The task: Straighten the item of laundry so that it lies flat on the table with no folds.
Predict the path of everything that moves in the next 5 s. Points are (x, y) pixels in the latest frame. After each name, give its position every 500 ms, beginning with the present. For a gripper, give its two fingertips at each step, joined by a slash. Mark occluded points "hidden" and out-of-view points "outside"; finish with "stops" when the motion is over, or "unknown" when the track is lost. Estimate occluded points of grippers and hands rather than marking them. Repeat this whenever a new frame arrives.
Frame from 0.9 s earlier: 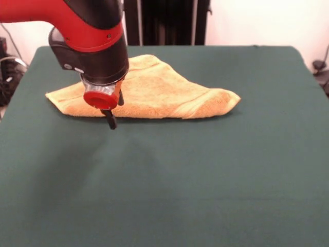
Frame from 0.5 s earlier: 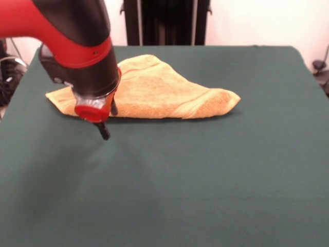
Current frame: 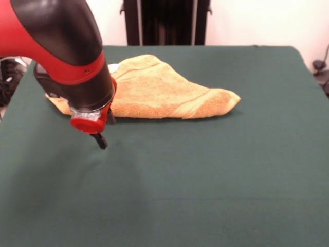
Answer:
gripper: (112, 121)/(107, 139) (104, 114)/(98, 132) (105, 101)/(100, 119) (102, 101)/(97, 118) (98, 98)/(93, 115) (93, 95)/(87, 112) (96, 97)/(91, 114) (96, 97)/(91, 113) (98, 97)/(93, 114) (97, 109)/(97, 109) (98, 109)/(98, 109)

